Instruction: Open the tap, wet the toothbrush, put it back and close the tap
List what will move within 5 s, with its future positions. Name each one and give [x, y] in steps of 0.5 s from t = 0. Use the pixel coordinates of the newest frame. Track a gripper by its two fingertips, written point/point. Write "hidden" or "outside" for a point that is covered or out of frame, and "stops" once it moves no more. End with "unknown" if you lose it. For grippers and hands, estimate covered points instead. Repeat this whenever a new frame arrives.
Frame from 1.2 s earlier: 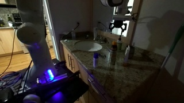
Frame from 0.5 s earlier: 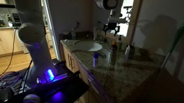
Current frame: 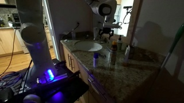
gripper: [109, 39]/[101, 39] [111, 45]/[103, 44] [111, 45]/[103, 45] [110, 47]/[103, 47] [111, 47]/[104, 48] [111, 47]/[104, 48] [111, 48]/[104, 48] [110, 49]/[104, 50] [108, 49]/[106, 49] [107, 49]/[106, 49] [105, 47]/[105, 47]

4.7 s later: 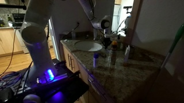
toothbrush: [109, 51] [108, 44] [112, 36] [116, 32] [119, 30] [122, 32] [126, 38] [129, 42] [130, 45] hidden hidden
gripper: [106, 49]/[105, 49] [105, 43]/[104, 43] [110, 31]/[109, 32] [111, 29]/[110, 29] [120, 25]/[119, 25] [121, 26]/[120, 26] [128, 29]/[127, 28] [131, 31]/[130, 31] [135, 34]/[133, 34] [135, 38]/[133, 38] [134, 41]/[133, 41]

